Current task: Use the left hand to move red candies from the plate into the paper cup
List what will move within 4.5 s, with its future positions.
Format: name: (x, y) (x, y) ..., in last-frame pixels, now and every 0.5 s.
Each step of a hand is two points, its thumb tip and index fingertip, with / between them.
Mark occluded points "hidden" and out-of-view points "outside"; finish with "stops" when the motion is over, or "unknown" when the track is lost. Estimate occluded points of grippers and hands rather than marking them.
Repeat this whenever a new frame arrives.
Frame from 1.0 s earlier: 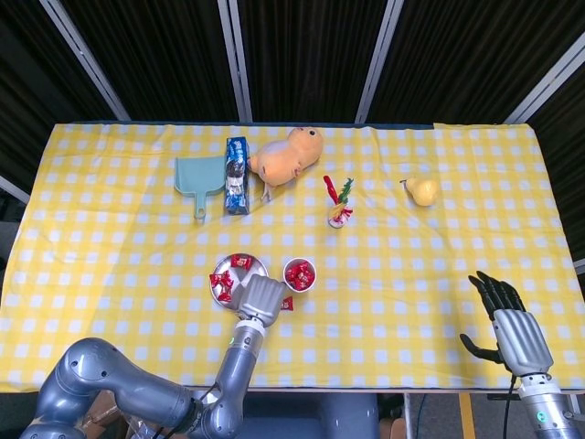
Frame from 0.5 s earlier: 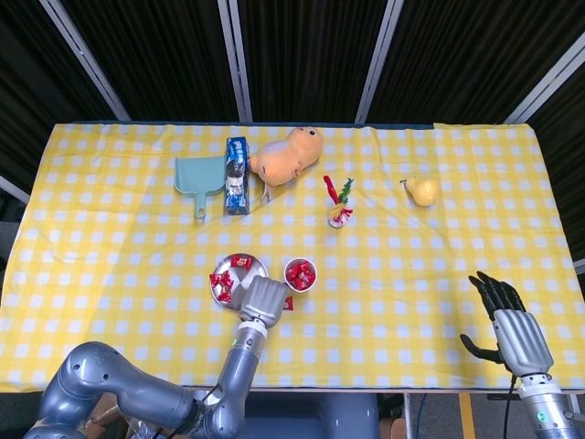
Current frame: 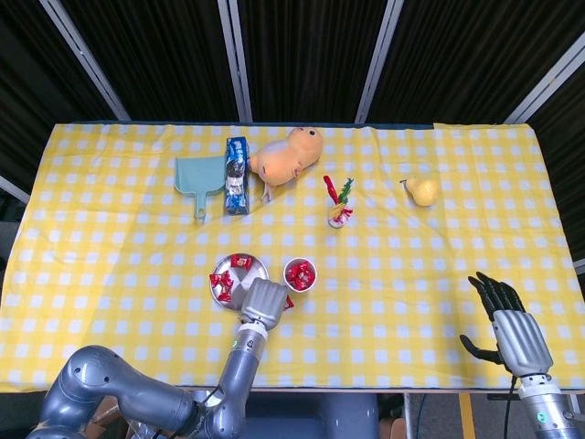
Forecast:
red wrapped candy: (285, 304) (285, 307) (285, 309) (283, 308) (283, 298) (290, 280) hidden hidden (299, 281) (299, 281)
left robot hand: (278, 309)/(282, 299) (278, 311)/(281, 302) (279, 313)/(282, 304) (276, 312)/(280, 303) (274, 303)/(279, 293) (283, 284)/(289, 273) (291, 280)/(297, 268) (295, 281)/(304, 258) (279, 274)/(291, 240) (178, 296)/(183, 241)

